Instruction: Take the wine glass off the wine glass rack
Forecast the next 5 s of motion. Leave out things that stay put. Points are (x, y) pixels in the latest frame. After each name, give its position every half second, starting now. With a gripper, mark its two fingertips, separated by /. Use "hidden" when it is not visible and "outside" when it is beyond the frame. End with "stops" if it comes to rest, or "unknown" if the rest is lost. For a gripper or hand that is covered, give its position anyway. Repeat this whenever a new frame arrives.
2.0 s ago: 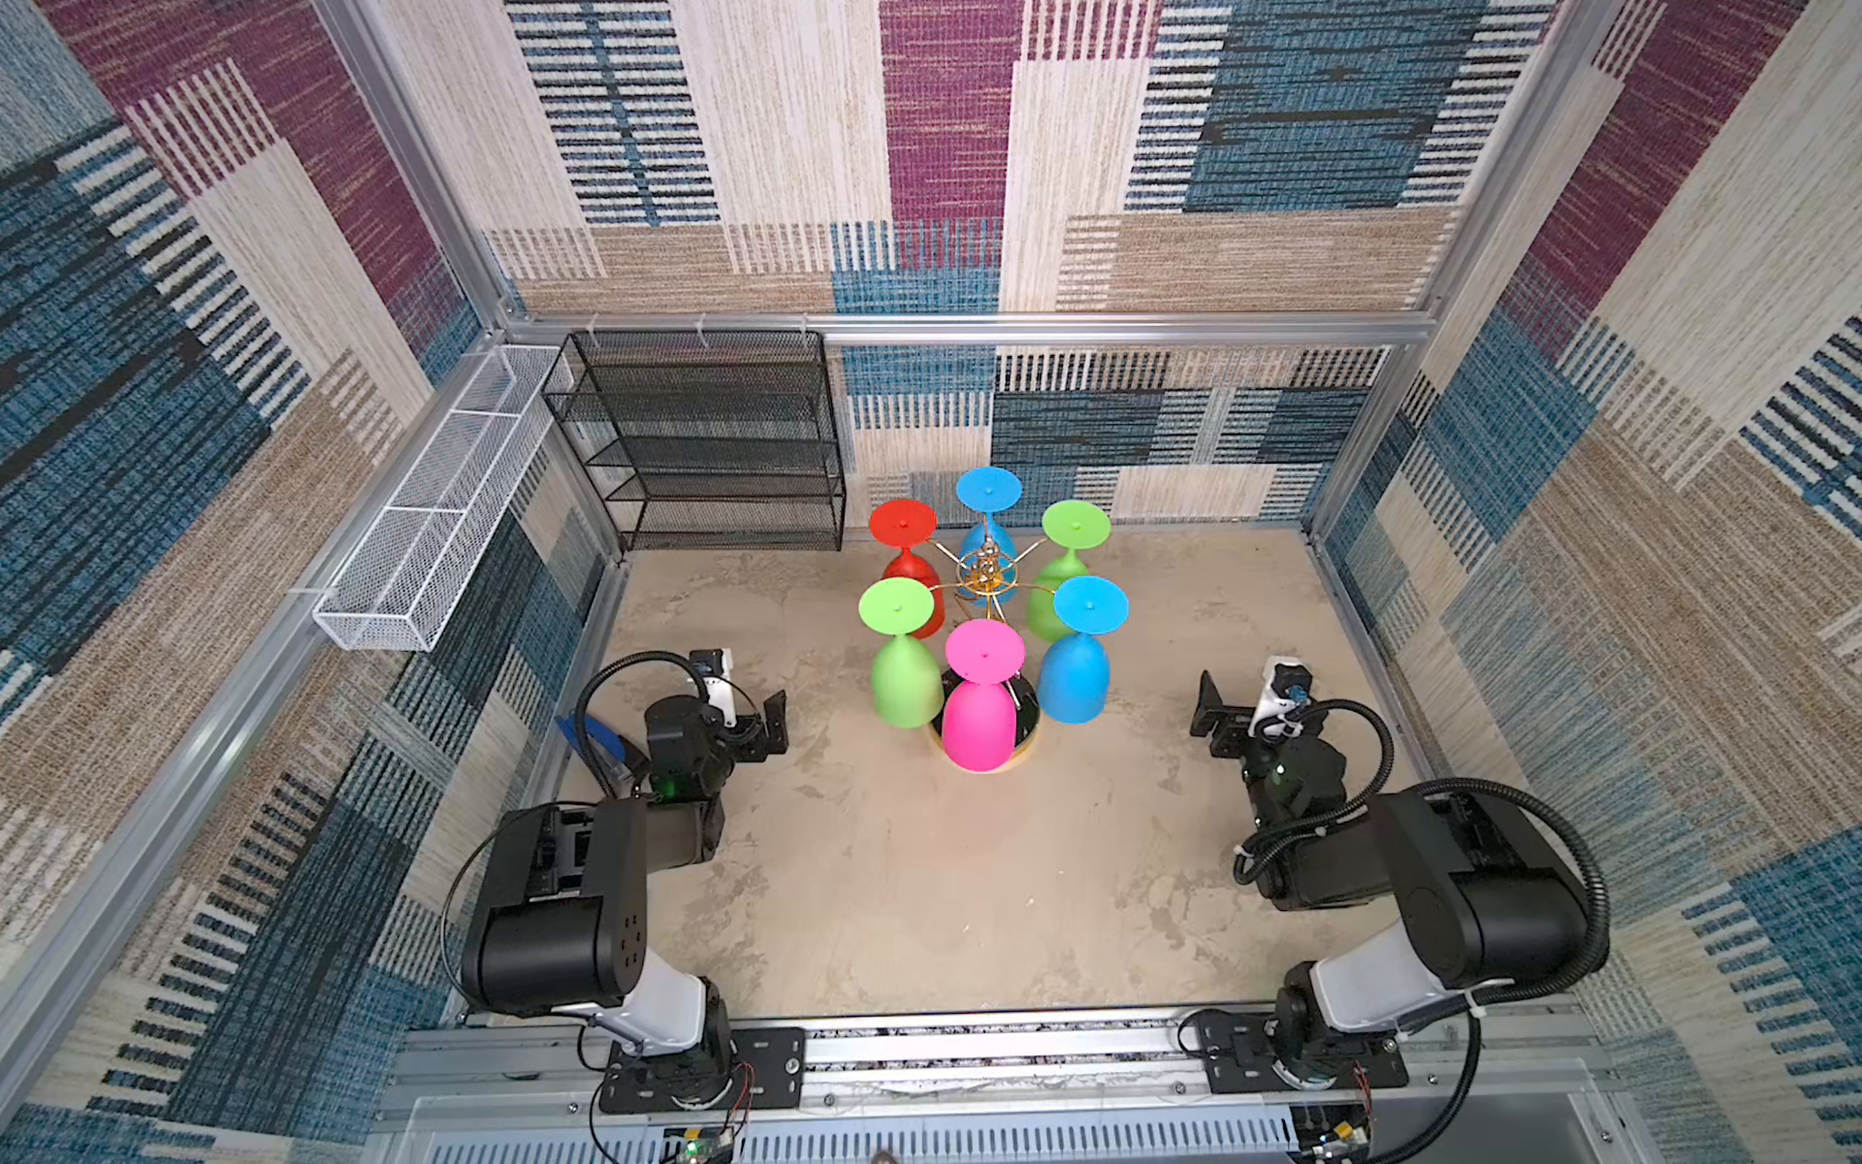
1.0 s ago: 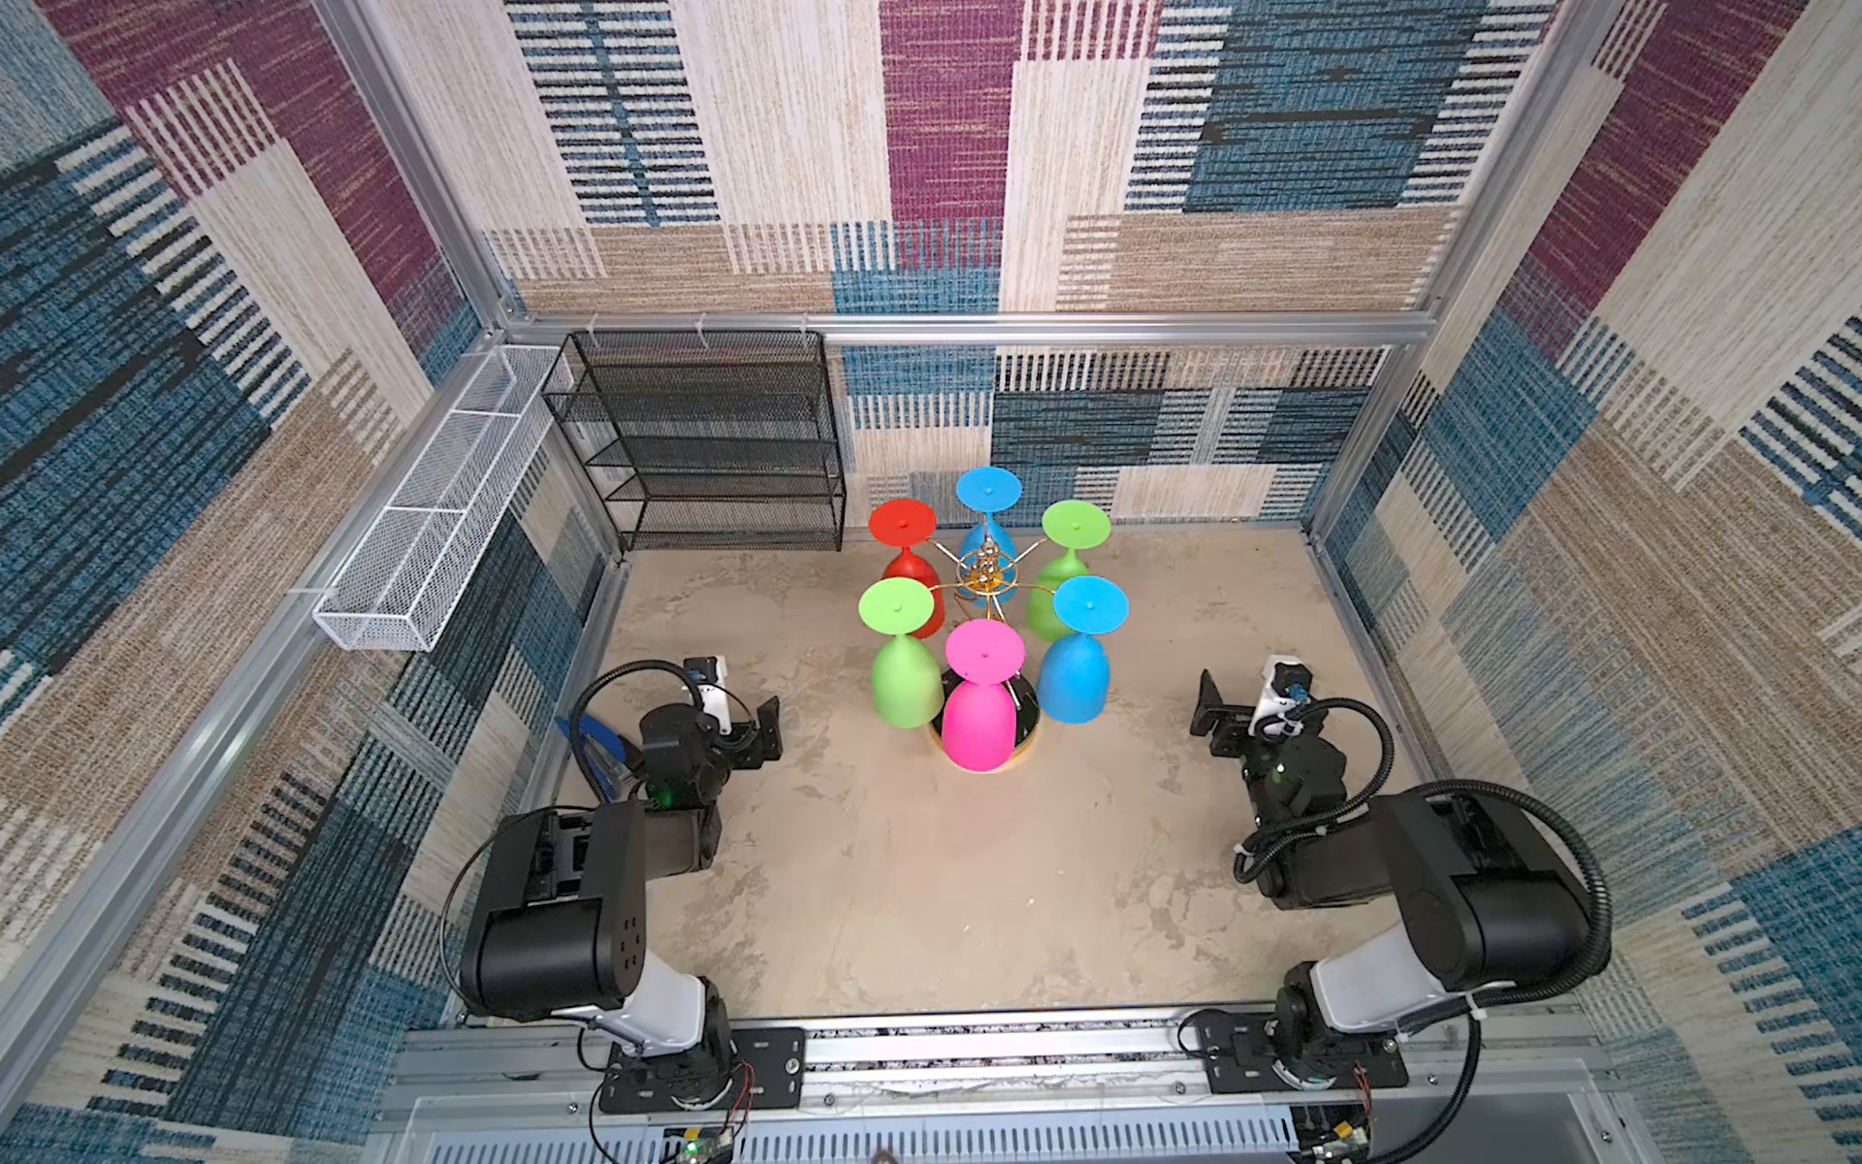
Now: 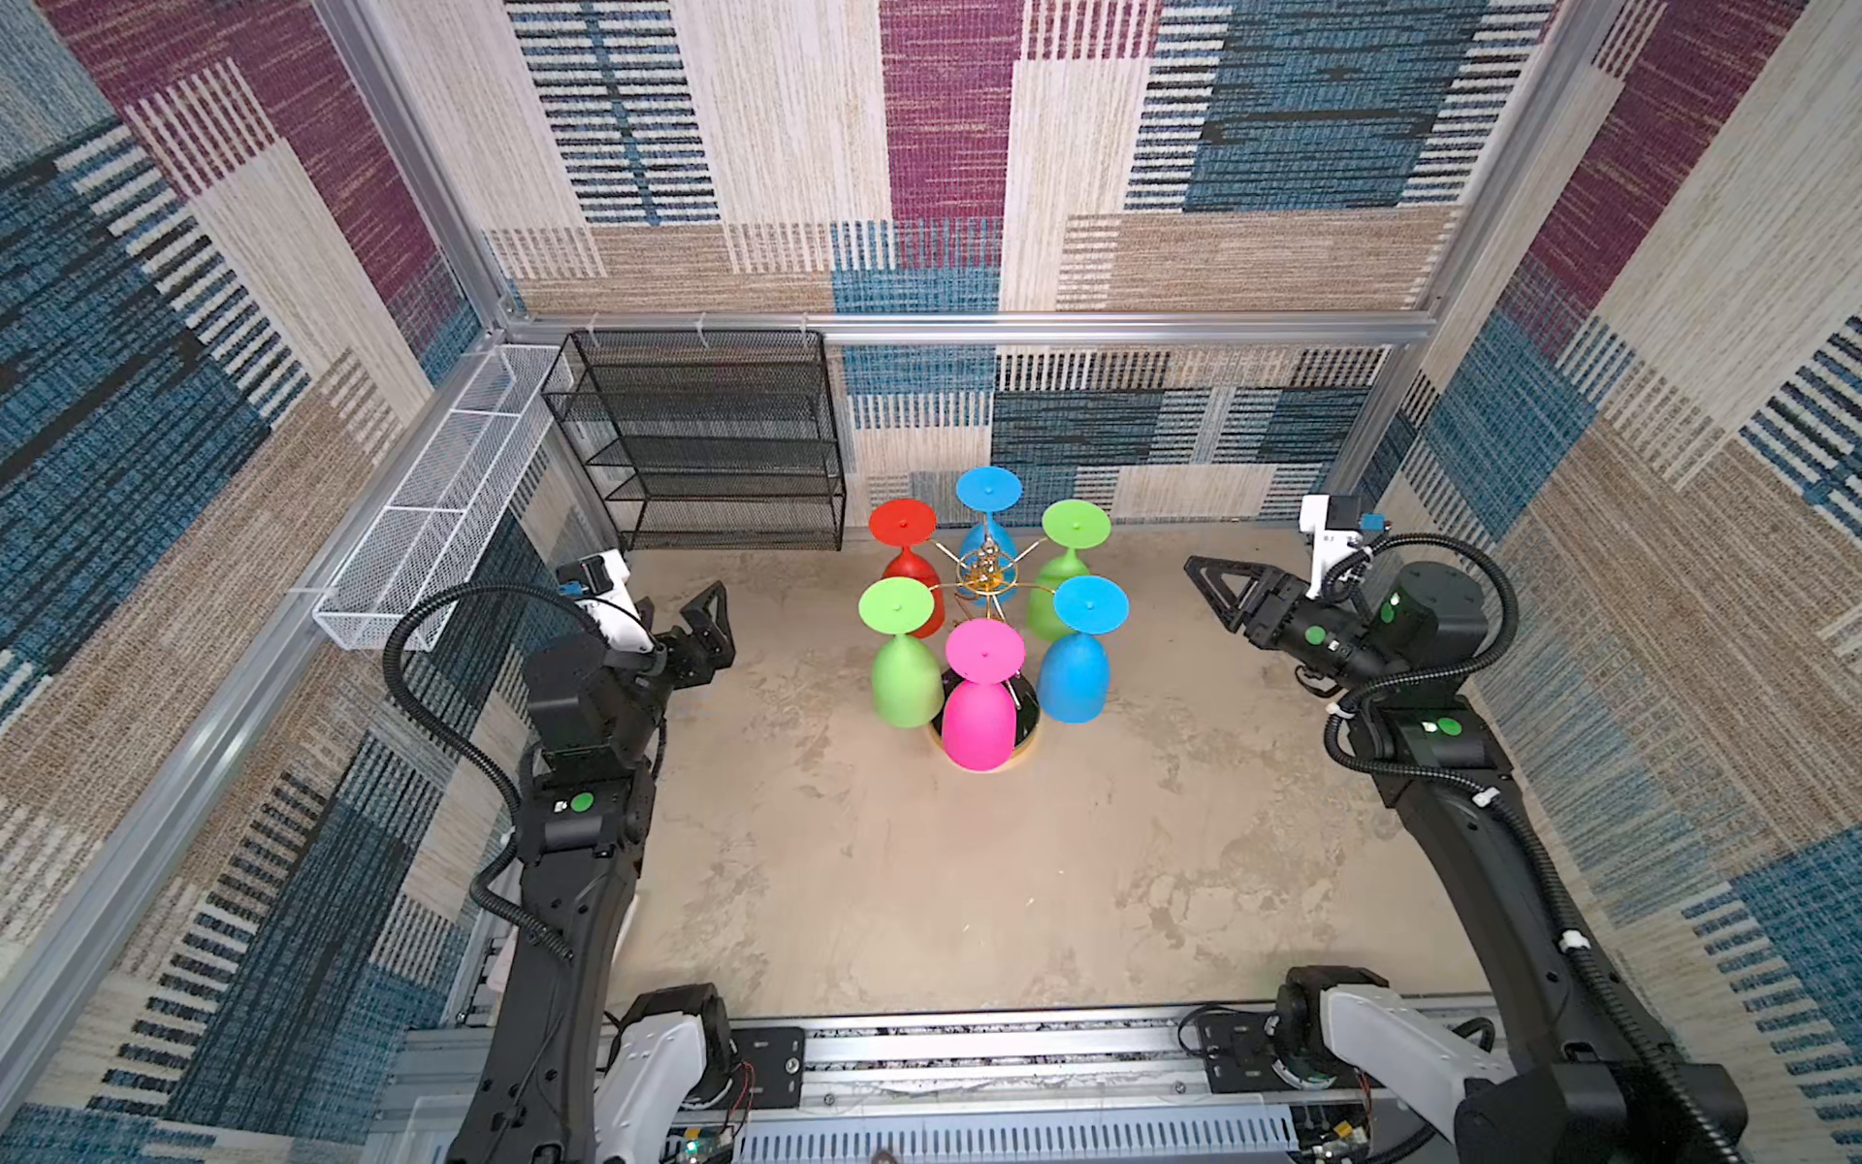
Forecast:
blue plastic wine glass: (1079, 655) (1079, 655) (1079, 655) (1091, 637) (1081, 628) (1075, 619) (1067, 612) (1047, 608) (1053, 629) (1082, 655) (1146, 599)
robot's left gripper: (653, 603)/(721, 588) (678, 608)/(742, 597) (681, 615)/(744, 603) (680, 616)/(743, 604) (679, 617)/(743, 605) (679, 616)/(743, 605) (679, 616)/(743, 605) (677, 616)/(742, 605) (677, 618)/(742, 607) (679, 619)/(741, 607) (739, 543)/(776, 543)
robot's right gripper: (1189, 562)/(1208, 568) (1117, 598)/(1129, 607) (1106, 602)/(1112, 608) (1109, 595)/(1112, 598) (1110, 593)/(1111, 595) (1111, 583)/(1111, 585) (1104, 575)/(1104, 577) (1079, 571)/(1080, 573) (1081, 592)/(1081, 594) (1115, 622)/(1115, 623) (1199, 572)/(1200, 573)

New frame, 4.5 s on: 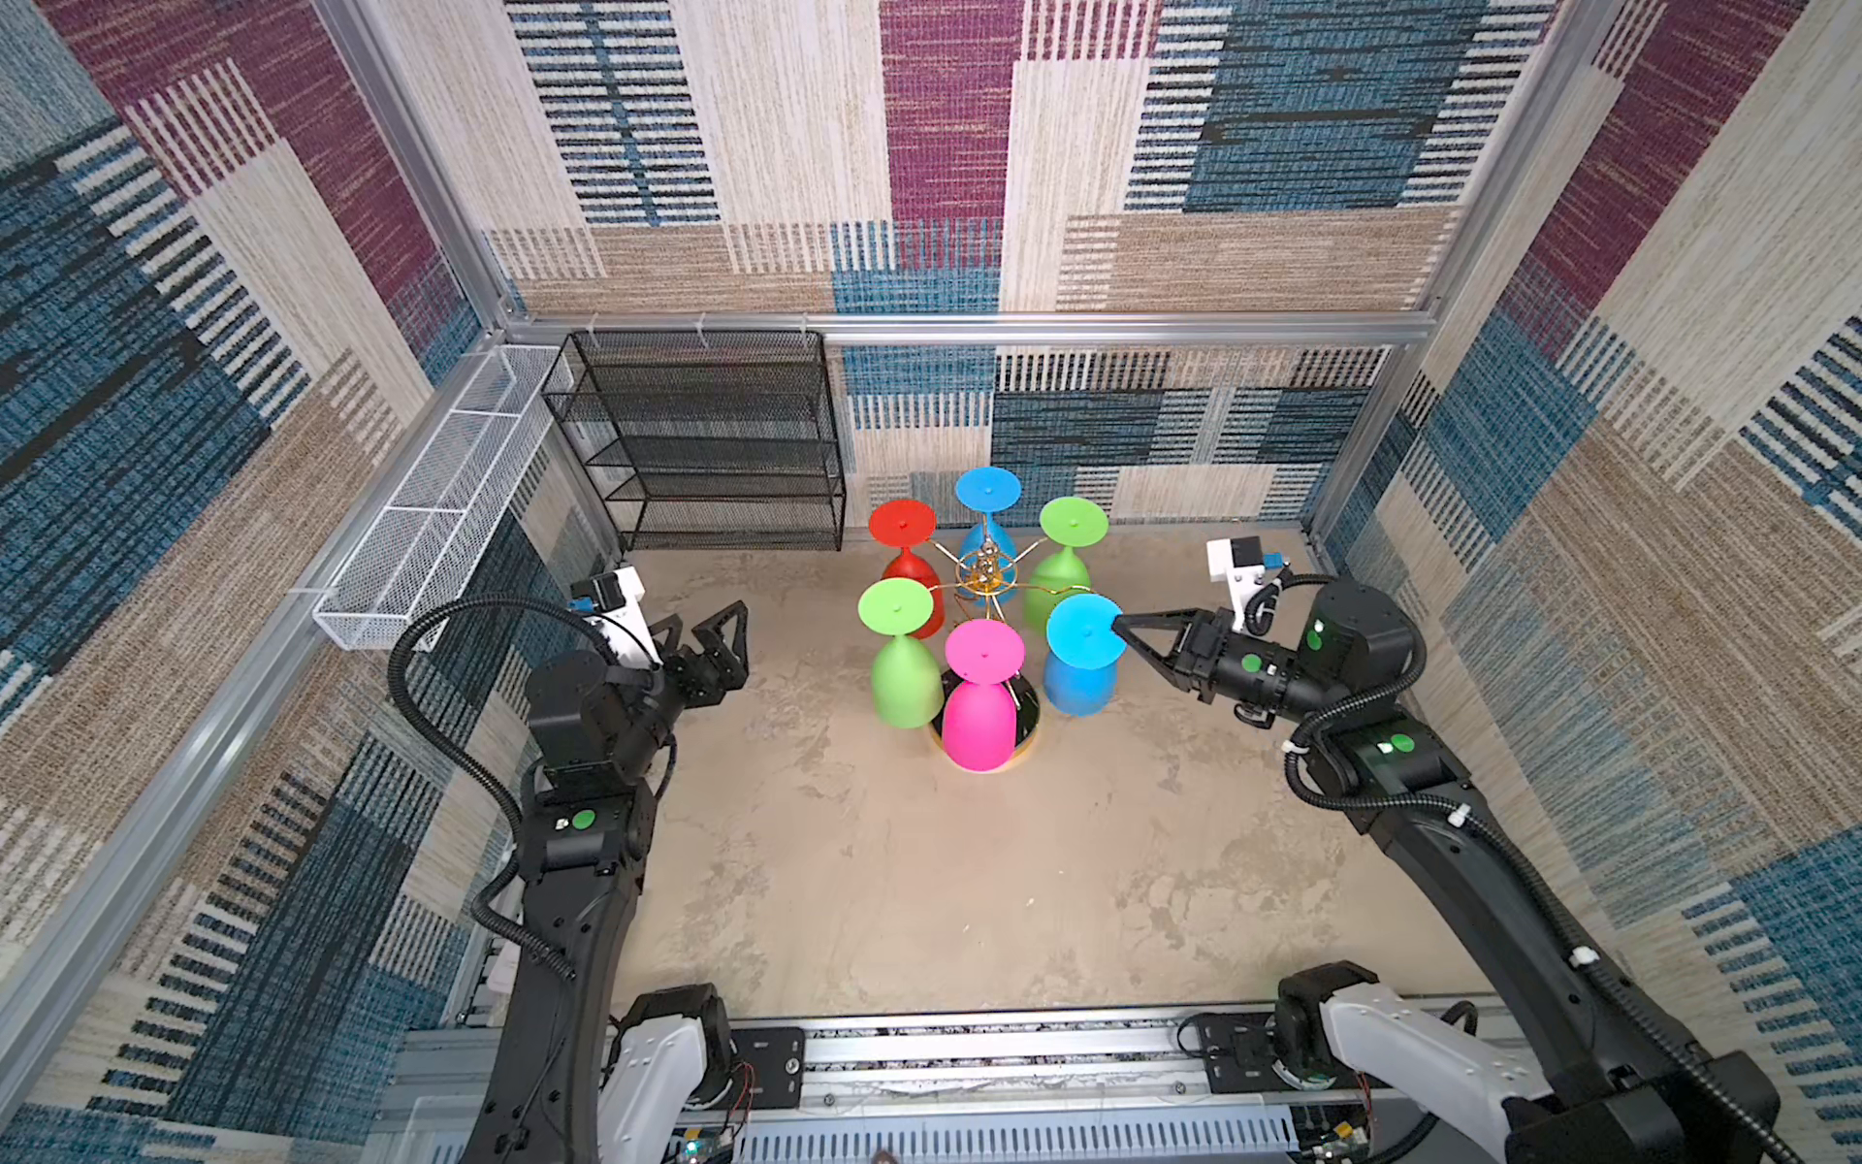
blue plastic wine glass: (1082, 655) (1146, 599) (1119, 512) (1054, 485) (1008, 492) (991, 491) (960, 487) (949, 488) stops
robot's left gripper: (679, 619)/(741, 607) (739, 543)/(776, 542) (917, 504)/(933, 514) (972, 487)/(980, 495) (987, 494)/(992, 498) (990, 499)/(990, 499) (953, 470)/(953, 469) (949, 465)/(949, 464) (943, 464)/(943, 463) stops
robot's right gripper: (1115, 622)/(1115, 623) (1199, 572)/(1200, 573) (1199, 484)/(1201, 484) (1080, 494)/(1081, 493) (1033, 495)/(1034, 494) (1021, 491)/(1028, 482) (1030, 530)/(1087, 474) (956, 546)/(1012, 474) (921, 528)/(975, 457) (904, 525)/(957, 456) (910, 518)/(952, 467)

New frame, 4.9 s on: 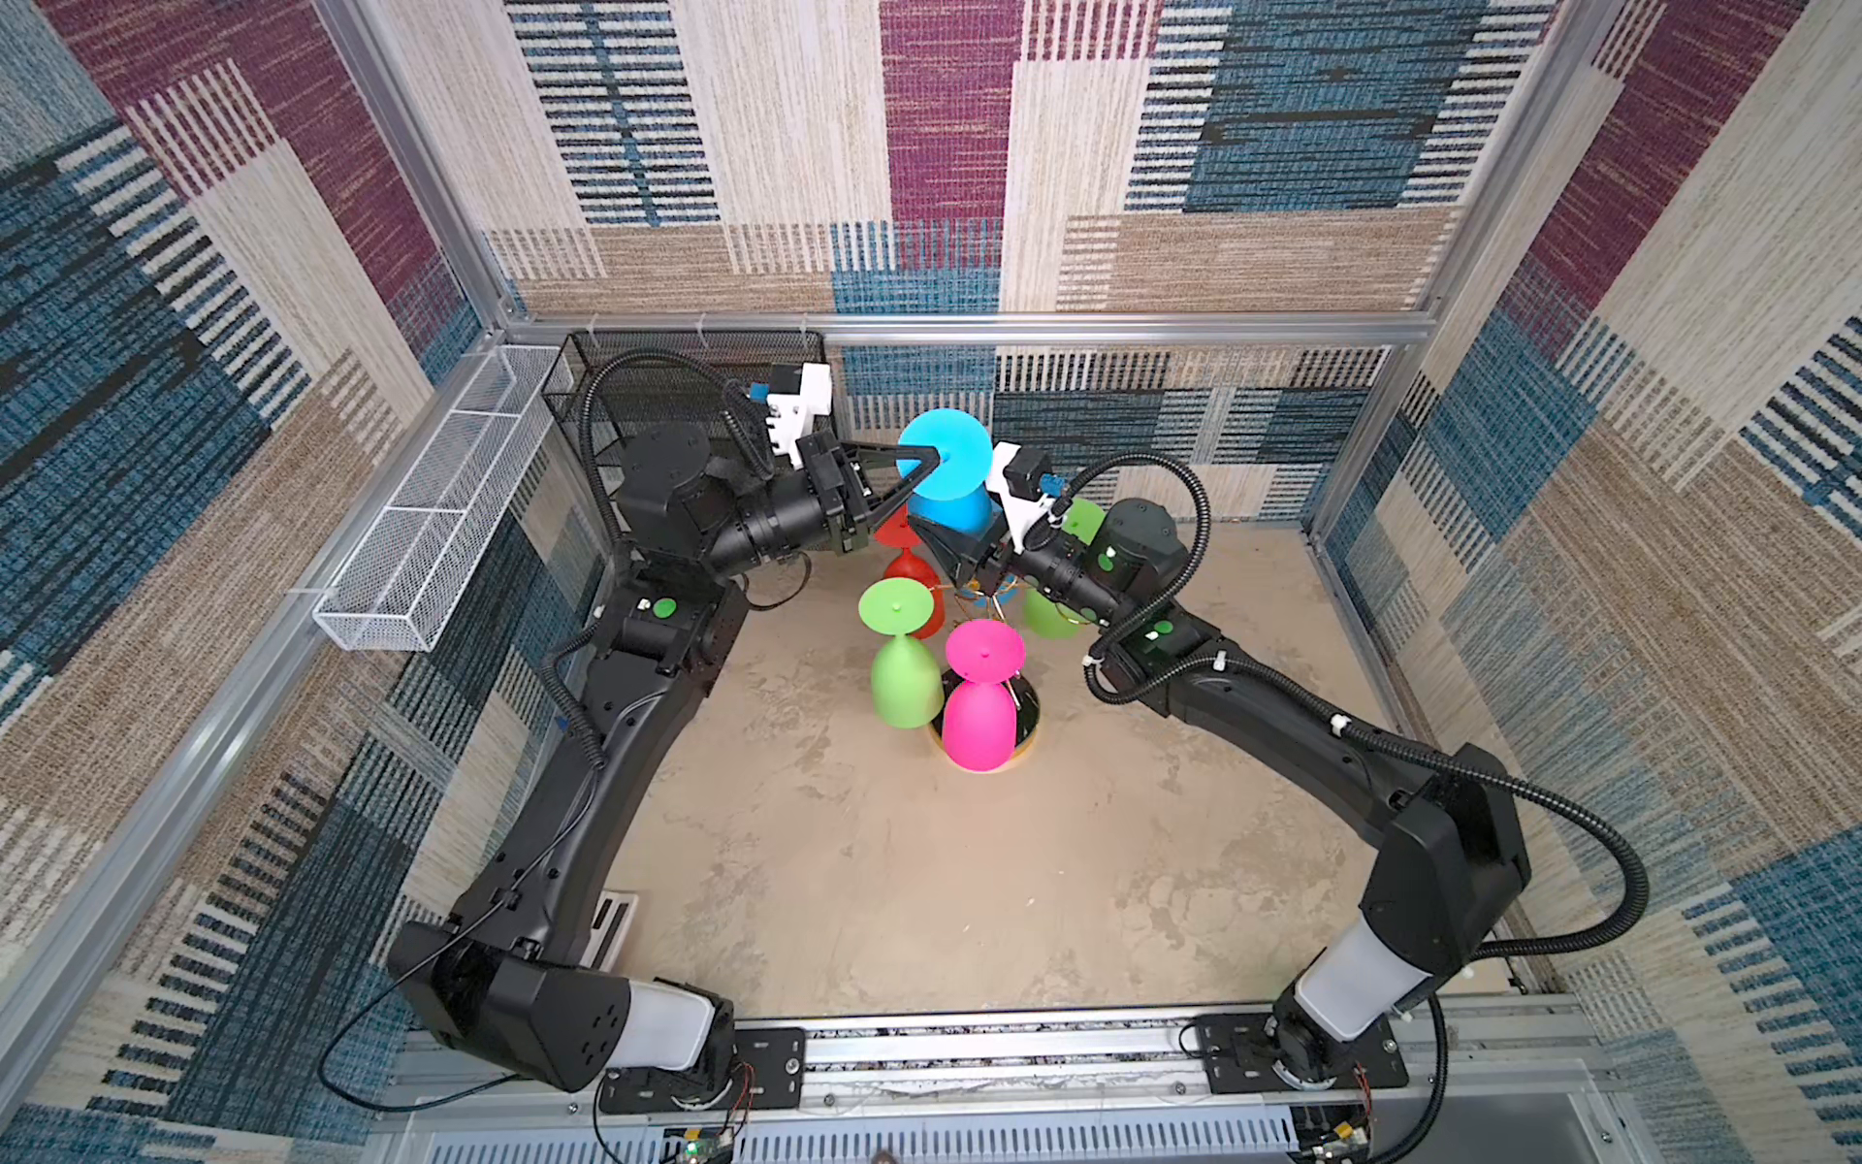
blue plastic wine glass: (949, 477) (949, 470) (980, 458) (986, 480) (974, 506) (965, 522) (967, 521) (981, 509) (971, 506) stops
robot's left gripper: (935, 457)/(936, 455) (931, 463)/(933, 445) (839, 442)/(859, 438) (852, 442)/(889, 475) (886, 443)/(913, 485) (907, 458)/(922, 487) (910, 468)/(911, 471) (887, 448)/(889, 450) (880, 471)/(882, 473) (877, 473)/(879, 474) (863, 468)/(886, 482)
robot's right gripper: (910, 517)/(953, 463) (908, 525)/(949, 474) (945, 511)/(993, 465) (968, 540)/(1016, 497) (949, 567)/(992, 527) (940, 578)/(981, 538) (939, 576)/(980, 538) (1021, 546)/(1071, 506) (1058, 536)/(1093, 515) (1006, 525)/(1025, 515) (1017, 507)/(1019, 506)

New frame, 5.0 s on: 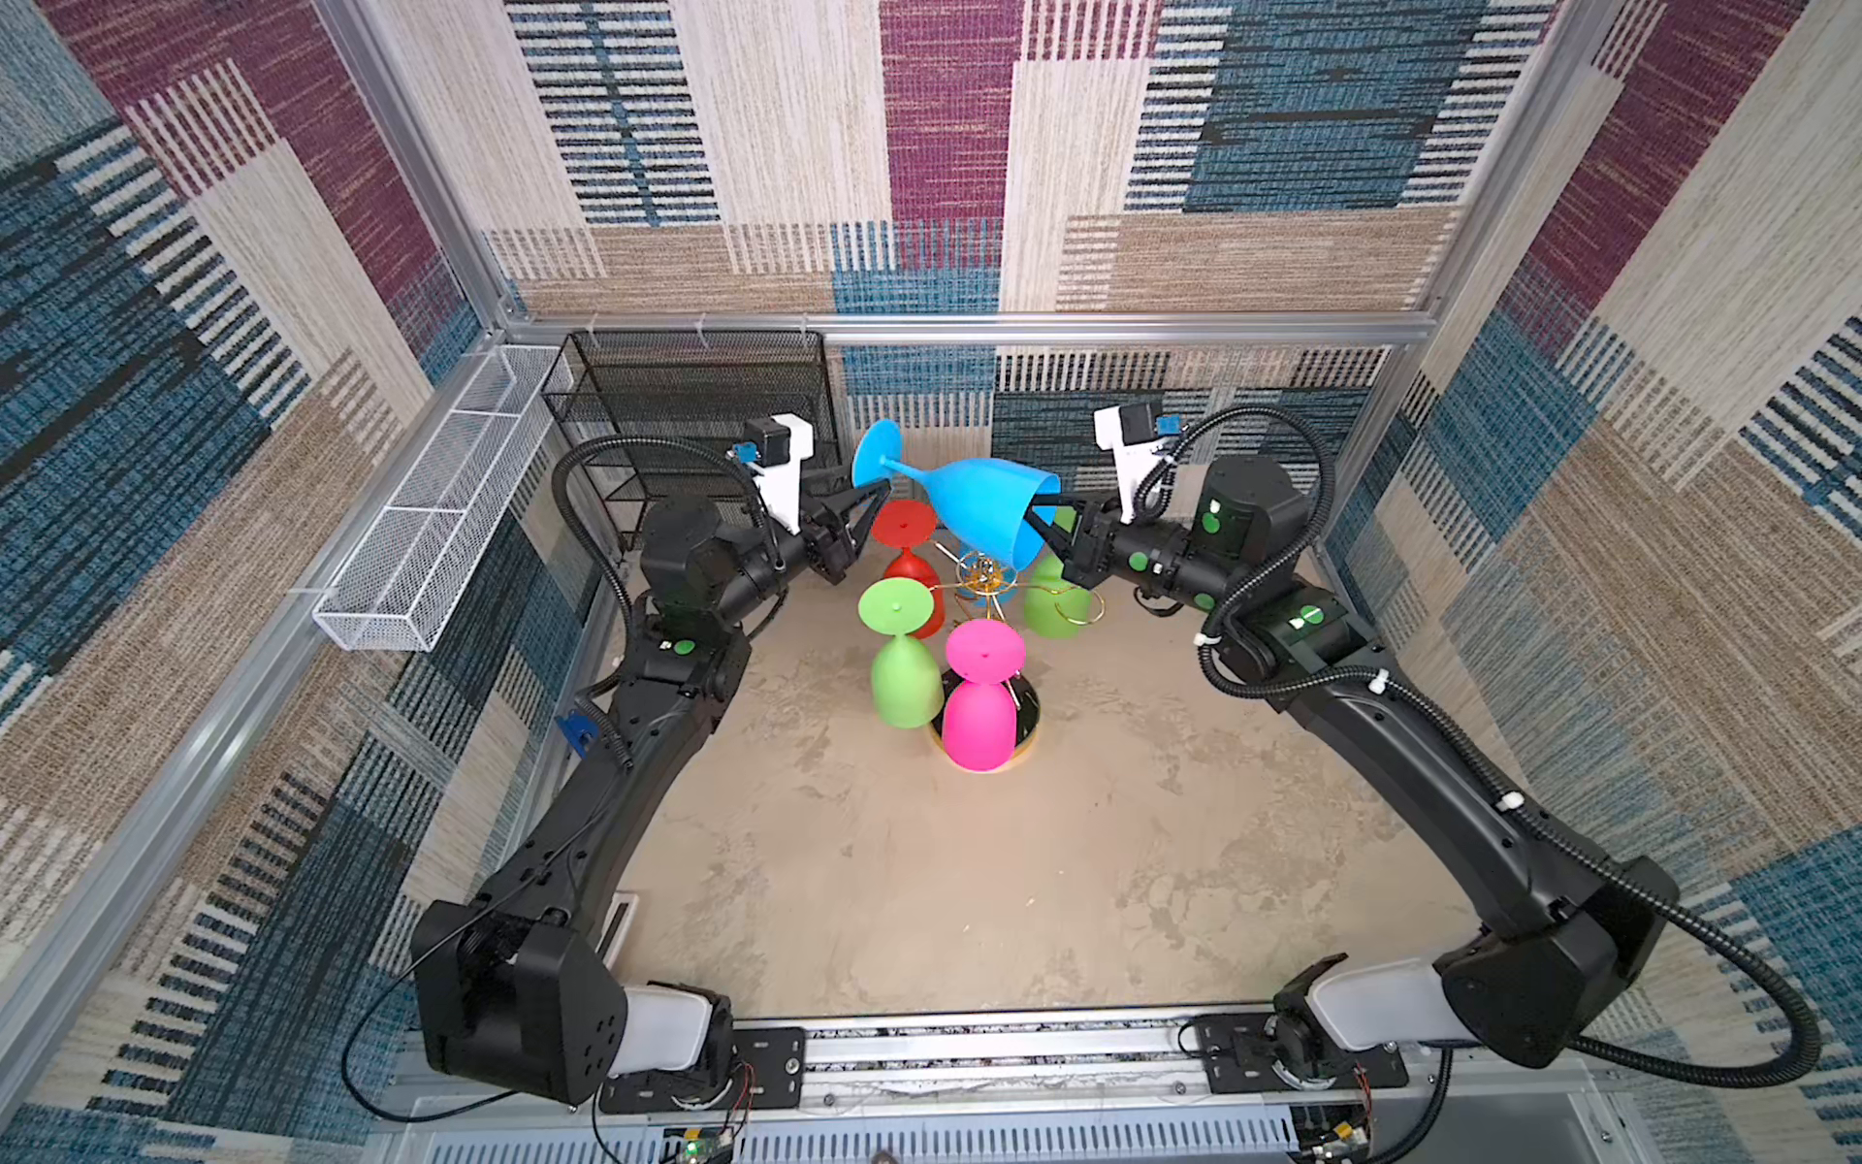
blue plastic wine glass: (969, 498) (1147, 484) (1225, 532) (1185, 566) (1154, 587) (1142, 604) stops
robot's left gripper: (861, 468)/(886, 483) (765, 490)/(811, 500) (701, 546)/(754, 544) (694, 551)/(753, 547) stops
robot's right gripper: (1022, 501)/(1024, 500) (1237, 434)/(1241, 434) (1268, 539)/(1272, 540) (1229, 563)/(1232, 563) (1194, 580)/(1198, 580) (1172, 595)/(1175, 595) (1175, 611)/(1178, 611) (1164, 603)/(1183, 601) (1155, 541)/(1191, 540) (1145, 533)/(1169, 543) (1128, 519)/(1140, 530)

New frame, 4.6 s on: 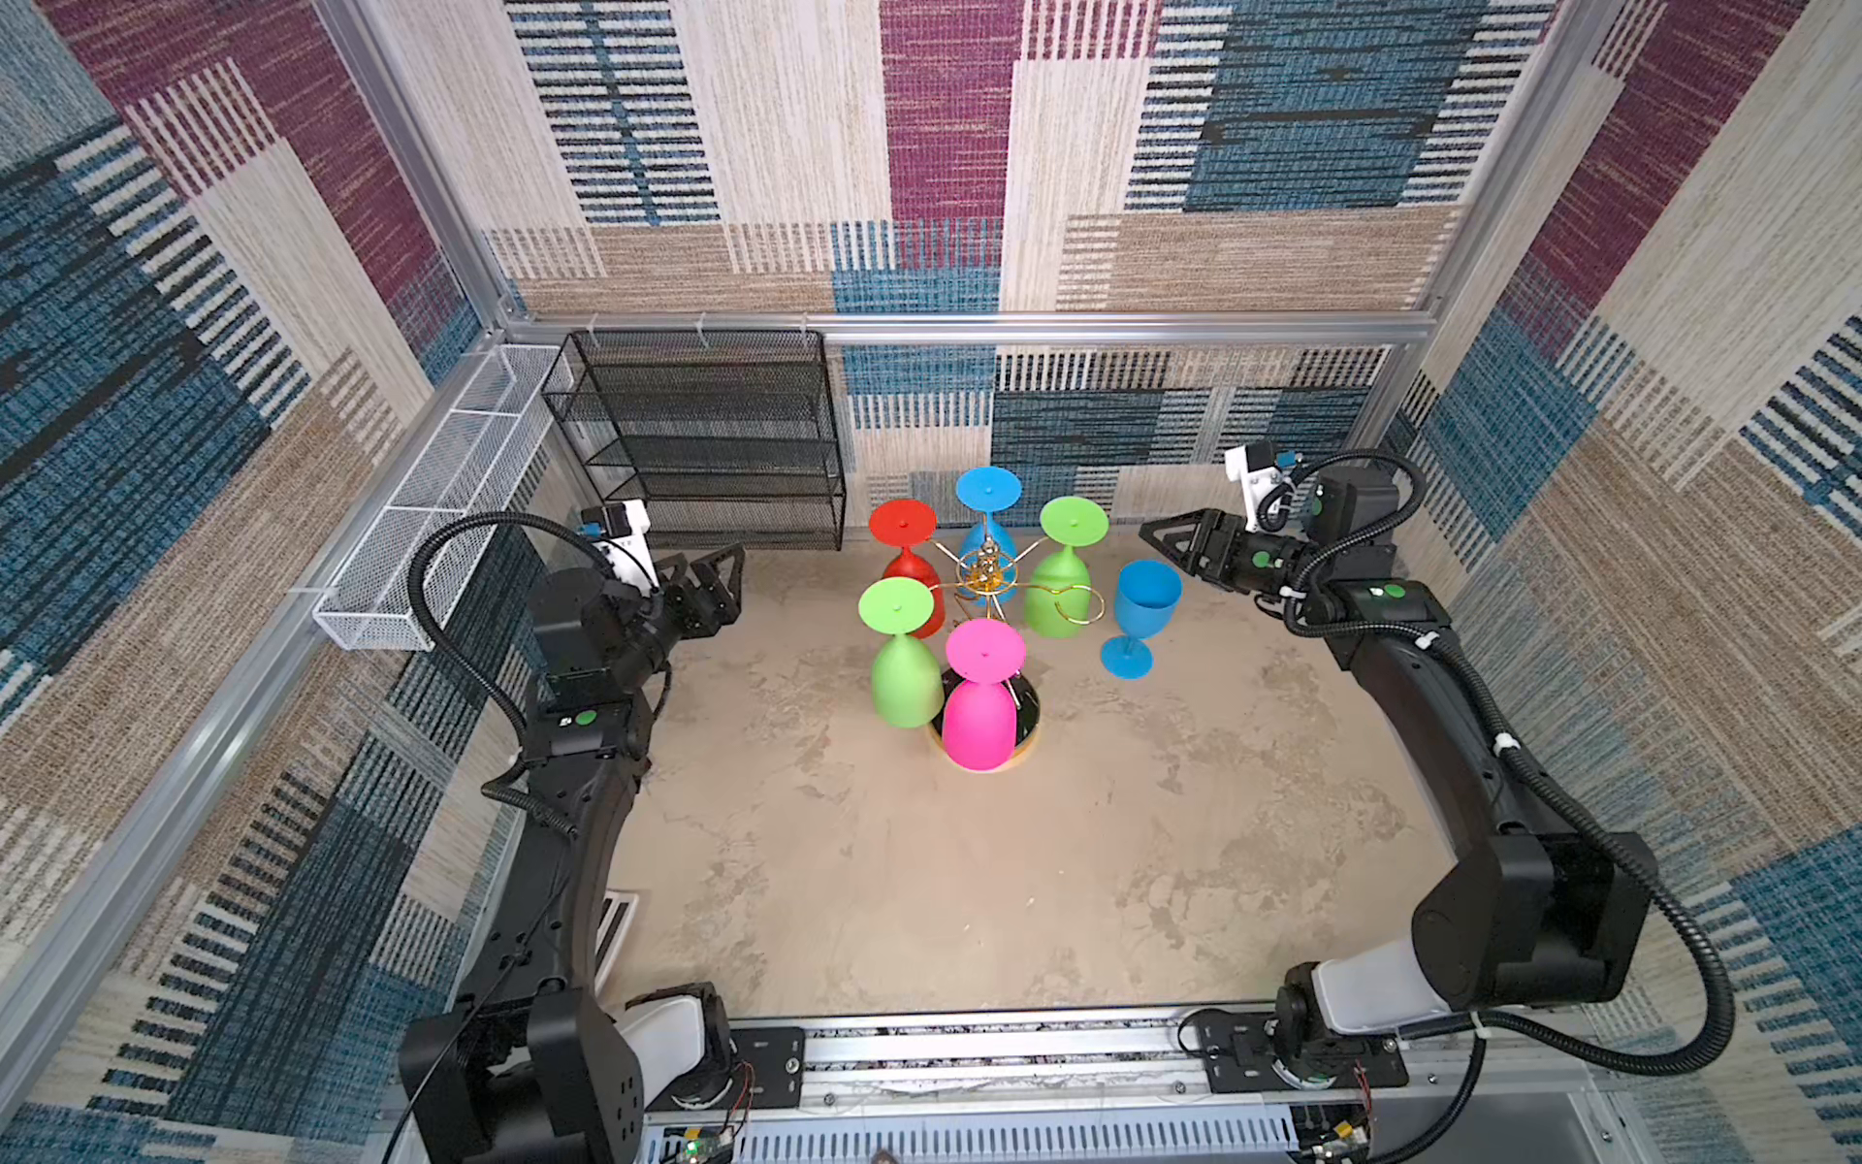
green plastic wine glass: (1065, 573) (1065, 573) (1065, 573) (1065, 573) (1067, 553) (1069, 540) (1066, 541) (1055, 549) (1063, 560) (1083, 549) (1116, 502)
robot's right gripper: (1142, 530)/(1163, 541) (1122, 521)/(1134, 532) (1093, 518)/(1103, 528) (1091, 516)/(1096, 522) (1092, 515)/(1094, 518) (1094, 510)/(1095, 511) (1088, 513)/(1088, 515) (1077, 519)/(1077, 520) (1080, 538)/(1081, 539) (1107, 542)/(1108, 543) (1161, 521)/(1162, 522)

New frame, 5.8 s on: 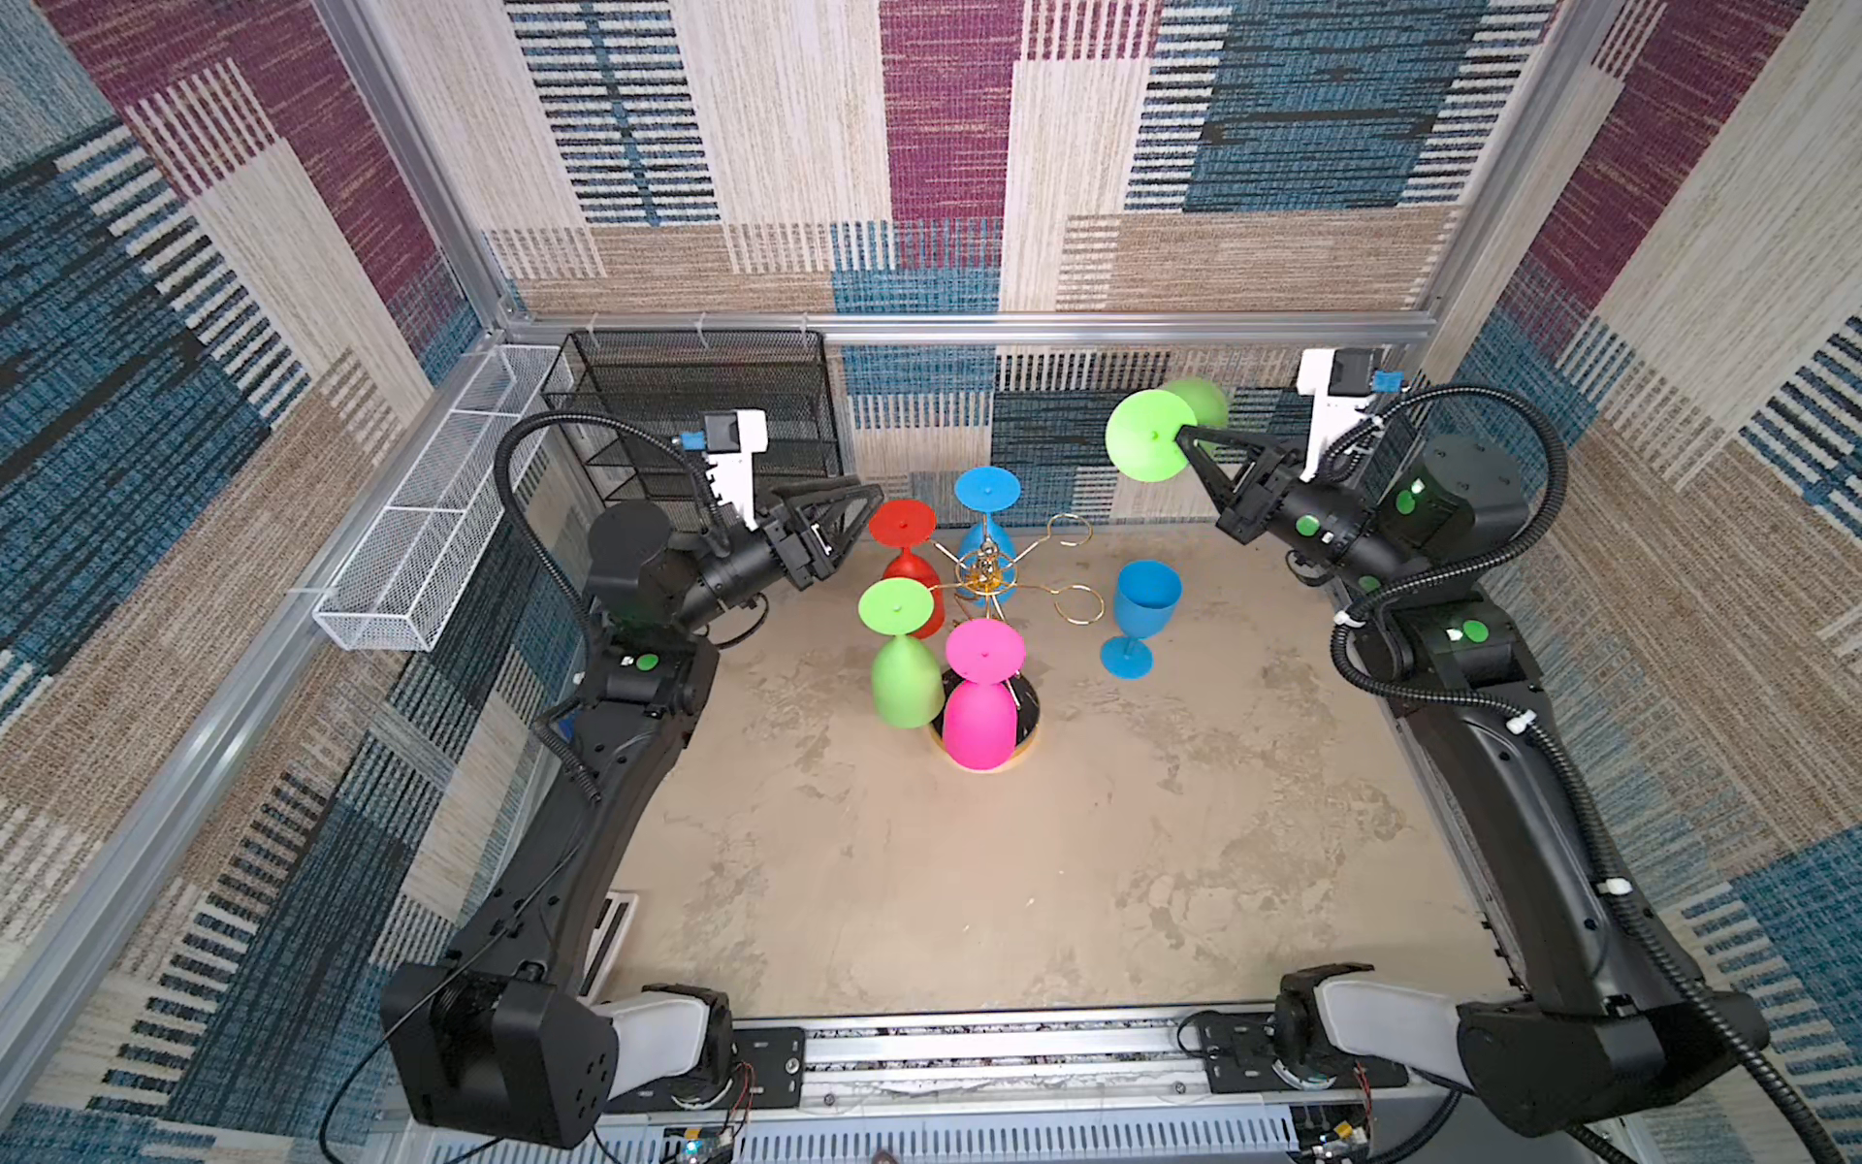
green plastic wine glass: (1167, 428) (1059, 448) (1012, 460) (1010, 463) (1003, 446) (1002, 440) (1003, 442) (1007, 440) (1027, 425) (1062, 422) (1074, 451)
robot's left gripper: (855, 482)/(877, 492) (957, 465)/(971, 477) (995, 476)/(1003, 485) (1001, 469)/(1001, 469) (993, 433)/(993, 433) (992, 433)/(993, 433) (992, 435)/(992, 435) (989, 434)/(989, 433) (975, 426)/(975, 419) (945, 420)/(963, 432) (948, 429)/(973, 471)
robot's right gripper: (1185, 431)/(1187, 430) (1075, 463)/(1077, 462) (1029, 475)/(1030, 473) (1023, 463)/(1031, 453) (1057, 524)/(1123, 463) (1003, 495)/(1063, 426) (973, 481)/(1030, 413) (964, 473)/(1015, 415) (983, 471)/(1018, 433) (1024, 466)/(1070, 427) (1037, 521)/(1082, 488)

